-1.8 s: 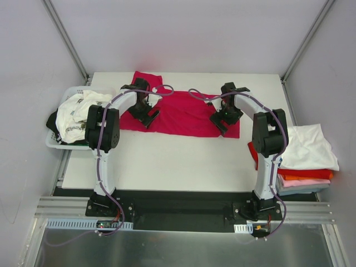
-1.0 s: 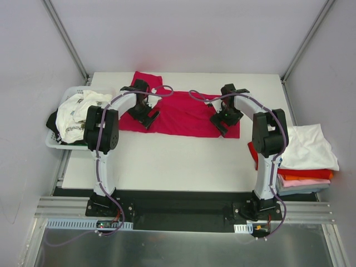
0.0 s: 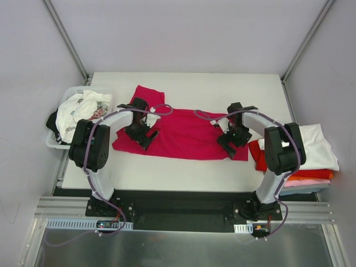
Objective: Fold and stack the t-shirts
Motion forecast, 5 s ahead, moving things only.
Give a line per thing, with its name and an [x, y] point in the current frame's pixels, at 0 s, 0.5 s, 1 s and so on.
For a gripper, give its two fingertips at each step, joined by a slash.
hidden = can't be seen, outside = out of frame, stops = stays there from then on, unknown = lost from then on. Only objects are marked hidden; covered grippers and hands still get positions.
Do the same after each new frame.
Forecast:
crimson t-shirt: [176, 131] [176, 137] stops
robot's left gripper: [134, 139]/[146, 150] [133, 149]/[145, 161] [136, 129]/[149, 142] [140, 100]/[152, 112] [139, 90]/[151, 103] [143, 93]/[153, 106] [148, 92]/[158, 105] [152, 96]/[160, 108] [152, 100]/[160, 112] [152, 104]/[159, 116] [152, 107]/[157, 114]
robot's right gripper: [231, 157]/[242, 147] [233, 162]/[244, 151] [234, 141]/[247, 129] [229, 126]/[242, 115] [229, 120]/[241, 109] [228, 122]/[240, 112] [228, 123]/[240, 113] [227, 127]/[238, 117] [227, 126]/[238, 117] [226, 128]/[237, 118] [225, 129]/[235, 119]

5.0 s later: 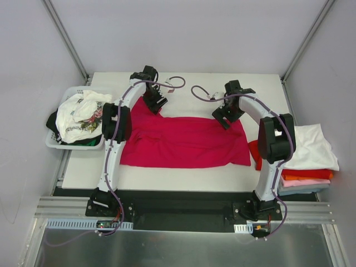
crimson t-shirt: [176, 140] [176, 140] [176, 140] [176, 140] [176, 140] [176, 140] [176, 140] [176, 140] [176, 143] [176, 146] [176, 149]
robot's left gripper: [152, 107]/[157, 114] [152, 108]/[156, 114] [152, 108]/[156, 114] [152, 108]/[156, 114] [152, 110]/[154, 112] [153, 110]/[153, 111] [151, 108]/[151, 109] [151, 108]/[151, 108] [144, 117]/[144, 118] [140, 126]/[140, 126] [139, 131]/[139, 132]
robot's right gripper: [225, 129]/[236, 119] [228, 126]/[236, 117] [231, 124]/[237, 118] [230, 124]/[233, 121] [232, 123]/[232, 123] [232, 123]/[232, 123] [234, 121]/[234, 121] [234, 125]/[234, 125] [235, 131]/[235, 131] [234, 137]/[234, 137] [236, 141]/[236, 141]

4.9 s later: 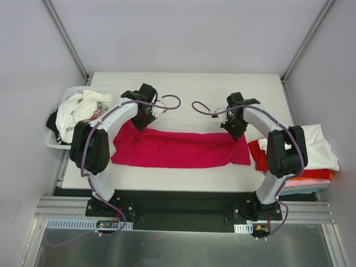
robot's left gripper: [139, 130]/[139, 130] [136, 136]/[137, 138] [133, 142]/[137, 146] [133, 138]/[140, 146] [138, 133]/[146, 142] [138, 140]/[147, 150] [135, 141]/[146, 154] [133, 133]/[145, 147] [131, 136]/[144, 149] [128, 129]/[141, 141] [127, 133]/[139, 145]
robot's right gripper: [236, 140]/[236, 140] [236, 146]/[236, 146] [236, 149]/[237, 149] [235, 154]/[239, 148] [231, 149]/[239, 140] [228, 151]/[236, 142] [228, 151]/[236, 142] [229, 148]/[239, 135] [229, 147]/[239, 135] [229, 149]/[240, 137] [229, 151]/[240, 138]

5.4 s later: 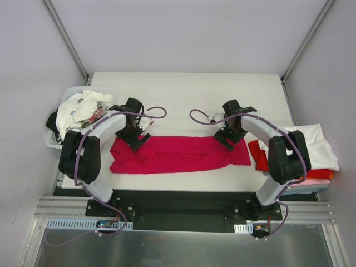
crimson t-shirt: [177, 154] [177, 154] [176, 154] [176, 154] [176, 154] [176, 154] [178, 154] [181, 152] [182, 150] [183, 149] [184, 148]
robot's left gripper: [122, 139]/[135, 152] [117, 150]/[131, 163] [114, 152]/[128, 165] [123, 146]/[136, 158] [124, 146]/[137, 158] [123, 150]/[136, 161] [123, 148]/[136, 159] [128, 133]/[141, 143] [132, 126]/[145, 135] [133, 122]/[146, 132] [140, 120]/[154, 128]
robot's right gripper: [229, 151]/[240, 138] [230, 151]/[240, 138] [230, 151]/[241, 138] [230, 150]/[240, 138] [228, 153]/[238, 140] [228, 155]/[238, 143] [228, 156]/[238, 144] [227, 164]/[236, 150] [225, 170]/[232, 155] stops

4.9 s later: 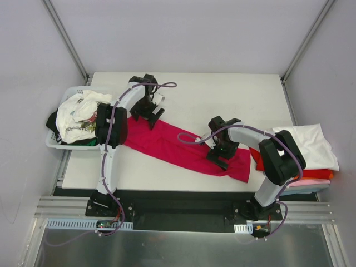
crimson t-shirt: [184, 148] [184, 147] [183, 147] [182, 147] [183, 147] [184, 146] [185, 144] [186, 141] [187, 139] stops
robot's left gripper: [138, 121]/[152, 129] [144, 120]/[158, 126] [137, 111]/[153, 119] [134, 128]/[149, 137] [137, 129]/[151, 137] [137, 128]/[152, 136] [141, 120]/[155, 128] [144, 114]/[158, 122] [149, 108]/[162, 117] [156, 103]/[168, 113] [158, 101]/[170, 112]
robot's right gripper: [224, 170]/[231, 155] [223, 170]/[231, 156] [223, 170]/[231, 156] [223, 170]/[230, 156] [223, 170]/[230, 155] [223, 170]/[230, 155] [222, 169]/[228, 155] [216, 173]/[221, 158] [214, 174]/[219, 158] [208, 172]/[212, 157] [208, 169]/[213, 154]

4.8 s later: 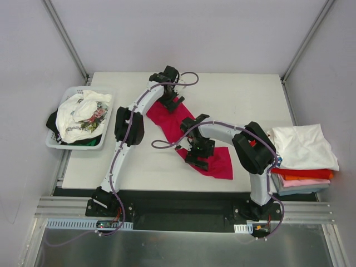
crimson t-shirt: [189, 137] [189, 137] [189, 136] [188, 137] [183, 140] [180, 139] [177, 138] [175, 136] stops
robot's left gripper: [159, 101]/[170, 112] [157, 101]/[169, 112] [157, 101]/[169, 112] [156, 101]/[169, 111] [157, 98]/[170, 108] [161, 94]/[175, 103] [165, 91]/[178, 100] [171, 90]/[184, 100] [170, 82]/[184, 92] [169, 81]/[183, 91] [167, 75]/[182, 86]
robot's right gripper: [206, 171]/[211, 156] [211, 166]/[217, 151] [210, 166]/[219, 152] [199, 165]/[213, 156] [187, 174]/[201, 165] [178, 177]/[194, 170] [170, 178]/[186, 171] [165, 173]/[180, 166] [171, 164]/[185, 154] [166, 170]/[179, 159] [173, 159]/[184, 145]

